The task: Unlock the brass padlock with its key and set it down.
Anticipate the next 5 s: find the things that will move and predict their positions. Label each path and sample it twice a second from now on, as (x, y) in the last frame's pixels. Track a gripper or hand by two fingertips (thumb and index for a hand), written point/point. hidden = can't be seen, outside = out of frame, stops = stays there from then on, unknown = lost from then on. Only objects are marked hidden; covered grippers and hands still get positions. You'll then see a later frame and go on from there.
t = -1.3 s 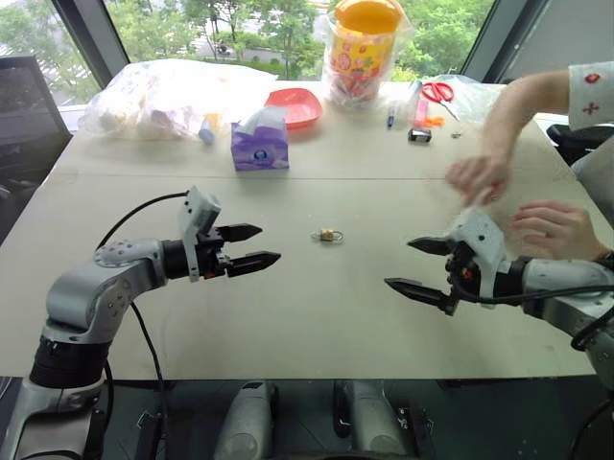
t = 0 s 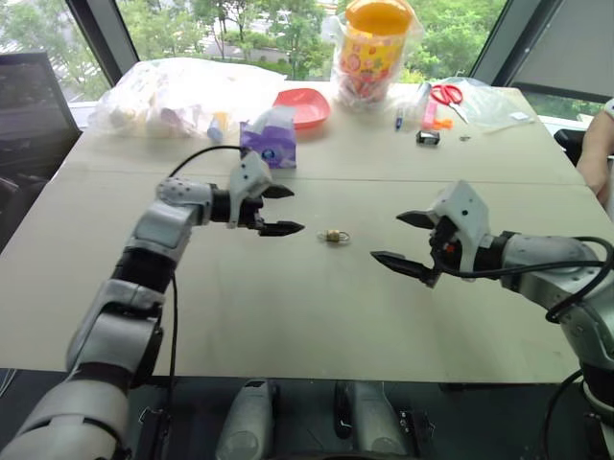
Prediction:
brass padlock: (331, 235) (331, 235) (331, 235) (328, 233) (323, 234) (326, 204) (331, 185) (332, 185) (330, 192) stops
small silver key: (316, 236) (316, 236) (316, 236) (312, 235) (308, 234) (310, 203) (315, 183) (316, 182) (313, 190) stops
left gripper: (295, 194)/(305, 227) (303, 209)/(310, 240) (292, 216)/(297, 247) (256, 229)/(265, 263) (248, 229)/(261, 262) (279, 197)/(291, 221) (309, 177)/(316, 189) (314, 182)/(317, 188) (317, 194)/(320, 201) (304, 190)/(309, 203) (313, 189)/(315, 196)
right gripper: (395, 217)/(370, 253) (391, 222)/(364, 257) (379, 220)/(353, 254) (339, 214)/(323, 246) (321, 223)/(314, 244) (321, 195)/(315, 209) (326, 176)/(320, 190) (327, 176)/(321, 190) (325, 181)/(320, 197) stops
human hand on the left: (605, 193)/(595, 202) (599, 188)/(590, 198) (590, 181)/(581, 190) (583, 176)/(575, 185) (581, 177)/(573, 187) (579, 177)/(571, 186) (581, 177)/(573, 186) (585, 177)/(578, 188) (586, 178)/(578, 189) (595, 190)/(588, 201) (597, 193)/(592, 204)

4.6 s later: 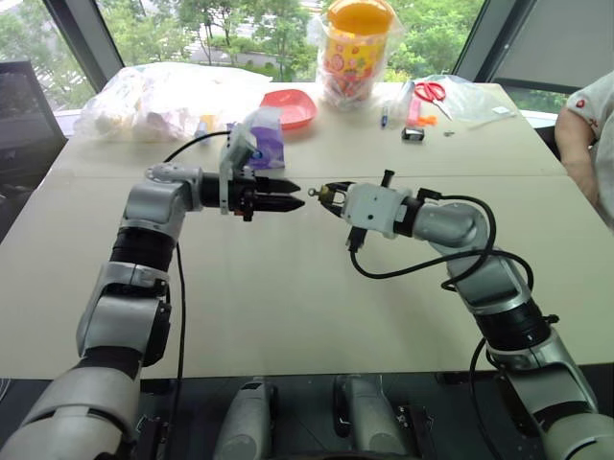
left gripper: (301, 188)/(306, 203) (316, 189)/(318, 195) (319, 190)/(320, 194) (314, 183)/(318, 195) (319, 185)/(323, 196) (323, 187)/(326, 195) (321, 185)/(323, 193) (318, 187)/(320, 195) stops
right gripper: (325, 185)/(320, 200) (325, 185)/(320, 200) (328, 184)/(322, 199) (325, 185)/(320, 200) (323, 184)/(319, 200) (332, 174)/(322, 196) (355, 150)/(328, 187) (365, 151)/(333, 192) (362, 162)/(334, 202) (374, 153)/(343, 194) (372, 153)/(342, 193)
human hand on the left: (597, 193)/(591, 204) (597, 193)/(592, 204) (590, 180)/(582, 192) (587, 175)/(577, 186) stops

